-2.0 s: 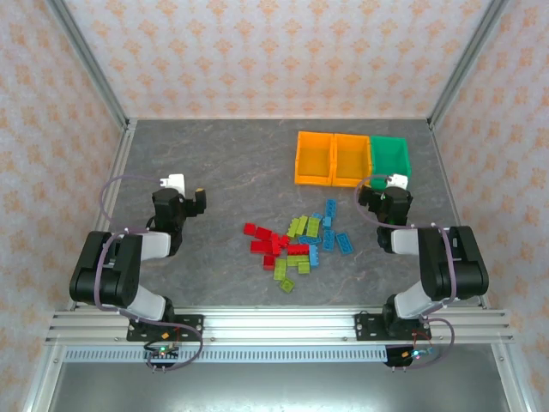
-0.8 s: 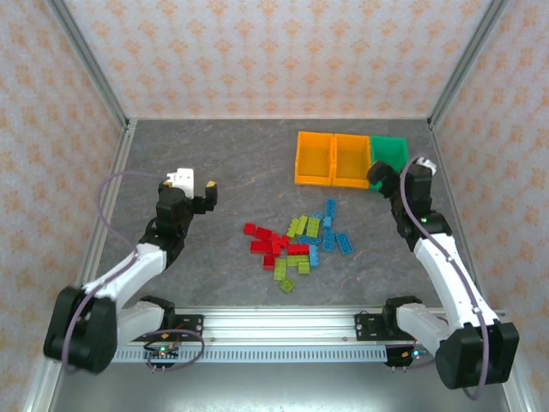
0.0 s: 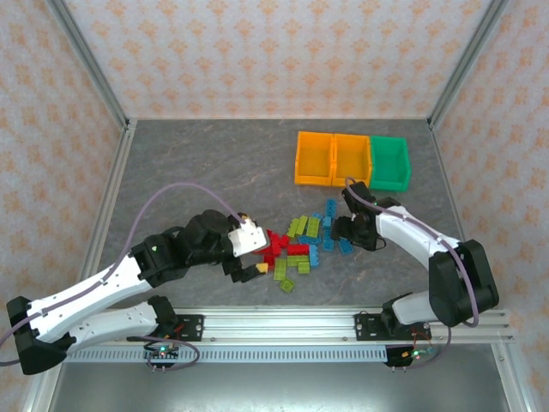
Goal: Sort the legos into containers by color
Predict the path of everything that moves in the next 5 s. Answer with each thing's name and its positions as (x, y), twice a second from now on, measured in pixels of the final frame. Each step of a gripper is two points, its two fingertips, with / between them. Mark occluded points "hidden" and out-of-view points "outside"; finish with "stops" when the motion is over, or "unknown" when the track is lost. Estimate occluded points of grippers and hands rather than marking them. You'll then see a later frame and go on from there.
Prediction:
blue lego brick: (344, 244) (344, 245) hidden hidden hidden hidden (392, 171) stops
robot's left gripper: (254, 227)/(266, 262) (252, 237)/(259, 274) (249, 239)/(257, 275) (241, 224)/(255, 259) (240, 223)/(256, 257) (236, 218)/(256, 249) (263, 213)/(288, 219) (303, 221)/(319, 224) (307, 224)/(320, 227) (309, 224)/(318, 227) (332, 189)/(340, 191)
robot's right gripper: (338, 237)/(361, 243) (337, 247)/(355, 251) (349, 235)/(357, 237) (377, 171)/(384, 175) (379, 162)/(389, 167) (375, 165)/(389, 175) (332, 221)/(354, 228) (352, 233)/(377, 246) (352, 236)/(378, 249) (353, 235)/(379, 248) (363, 228)/(388, 244)

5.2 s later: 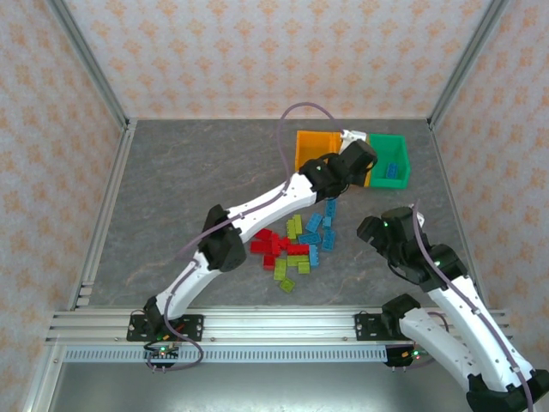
robot's left gripper: (347, 161)/(355, 163) (343, 152)/(357, 157) (321, 152)/(340, 156) (241, 200)/(261, 197) (242, 221)/(260, 216) (242, 227)/(257, 223) (241, 230)/(252, 228) (259, 204)/(268, 202) (311, 140)/(320, 139) (303, 140)/(317, 141) (262, 185)/(277, 189)
robot's right gripper: (367, 227)/(391, 244) (370, 226)/(394, 243) (367, 224)/(392, 240) (338, 221)/(364, 233) (342, 222)/(367, 235) (342, 223)/(367, 236) (340, 224)/(366, 236) (338, 223)/(363, 236) (343, 220)/(368, 233) (351, 213)/(378, 228) (331, 206)/(359, 217)

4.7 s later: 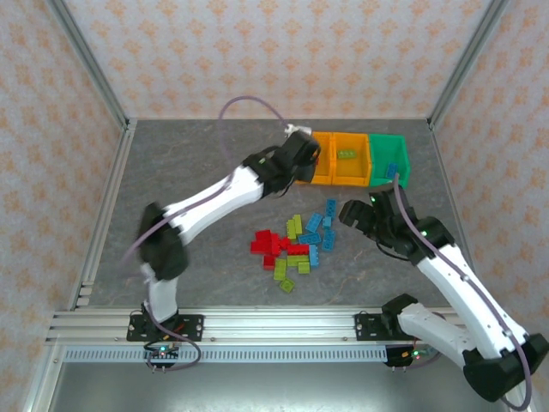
blue lego brick: (330, 209) (330, 209) (330, 209) (335, 207) hidden hidden hidden (386, 157) stops
robot's left gripper: (293, 158)/(308, 161) (239, 211)/(254, 217) (219, 226)/(245, 239) (231, 228)/(257, 245) (246, 227)/(269, 248) (232, 224)/(261, 235) (241, 226)/(270, 230) (247, 229)/(272, 226) (251, 234)/(270, 231) (247, 238)/(261, 236) (290, 166)/(304, 163)
robot's right gripper: (347, 213)/(374, 227) (322, 201)/(349, 210) (320, 205)/(339, 209) (336, 202)/(343, 204) (396, 161)/(402, 166) (384, 146)/(399, 156) (352, 184)/(372, 194) (328, 223)/(350, 229) (328, 223)/(351, 229) (328, 224)/(350, 230) (335, 208)/(358, 218)

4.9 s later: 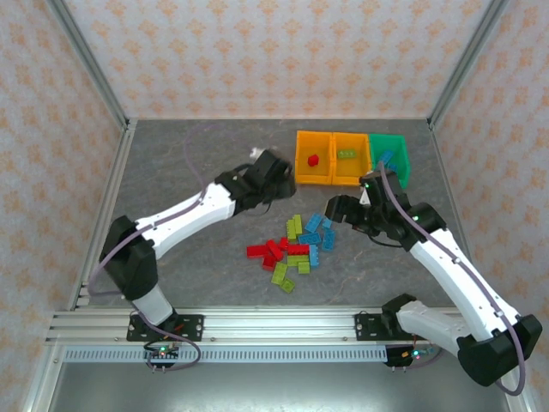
small green lego brick: (287, 286) (287, 286) (287, 286) (287, 286) hidden hidden hidden hidden hidden hidden (348, 161)
robot's left gripper: (275, 186)/(289, 184) (314, 146)/(327, 145) (306, 146)/(324, 146) (256, 180)/(278, 185) (208, 208)/(237, 223) (206, 214)/(235, 235) (206, 217)/(234, 239) (211, 224)/(234, 253) (214, 232)/(234, 264) stops
robot's right gripper: (330, 210)/(352, 219) (343, 208)/(367, 219) (344, 209)/(368, 220) (316, 220)/(340, 226) (293, 221)/(307, 223) (287, 279)/(306, 277) (278, 288)/(299, 284) (284, 281)/(295, 279) (335, 199)/(346, 202) (349, 146)/(361, 151) (350, 158)/(370, 167)

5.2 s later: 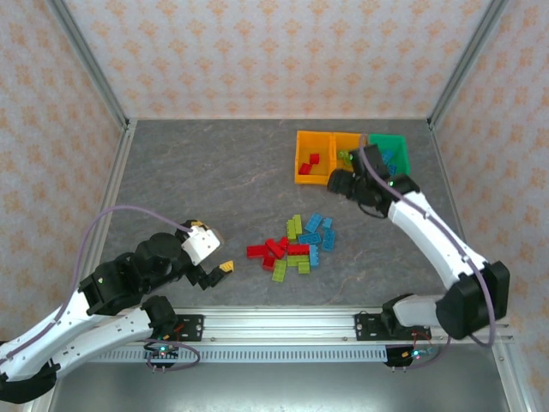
blue lego brick: (329, 240) (329, 240) (329, 240) hidden hidden hidden hidden (379, 161) stops
long red lego brick: (257, 251) (257, 251) (257, 251) (257, 251) (257, 251) (257, 251) (257, 251) (257, 251) (258, 259) (255, 266) (255, 268)
robot's left gripper: (209, 230)/(231, 261) (216, 234)/(235, 266) (217, 234)/(235, 267) (217, 234)/(235, 267) (215, 233)/(234, 265) (205, 225)/(230, 253) (209, 221)/(241, 228) (229, 242)/(257, 237) (241, 252)/(268, 246) (236, 255)/(261, 250) (237, 258)/(264, 258)
robot's right gripper: (336, 182)/(358, 190) (324, 231)/(344, 237) (324, 233)/(337, 238) (334, 228)/(342, 231) (399, 147)/(406, 152) (388, 146)/(400, 154) (348, 174)/(365, 184) (321, 232)/(342, 237) stops

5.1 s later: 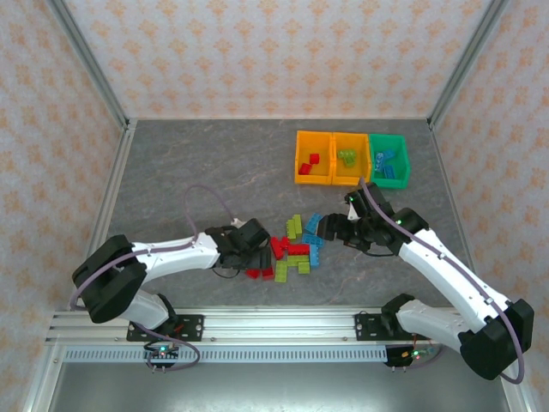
long red lego brick: (255, 269) (245, 278) (243, 280) (243, 280) (246, 280) hidden hidden (319, 165) stops
robot's left gripper: (238, 259)/(264, 259) (234, 265)/(245, 265) (233, 259)/(245, 258) (221, 272)/(243, 260) (243, 279)/(251, 276) (259, 222)/(264, 221) (309, 146)/(314, 146) (306, 138)/(319, 138) (280, 173)/(293, 176) (206, 210)/(228, 224) (197, 213)/(223, 230)
robot's right gripper: (321, 232)/(343, 238) (321, 232)/(343, 238) (309, 238)/(331, 242) (308, 238)/(330, 242) (308, 239)/(330, 243) (308, 232)/(330, 237) (334, 213)/(357, 222) (342, 215)/(366, 225) (316, 218)/(338, 223) (287, 224)/(305, 224) (284, 225)/(298, 225)

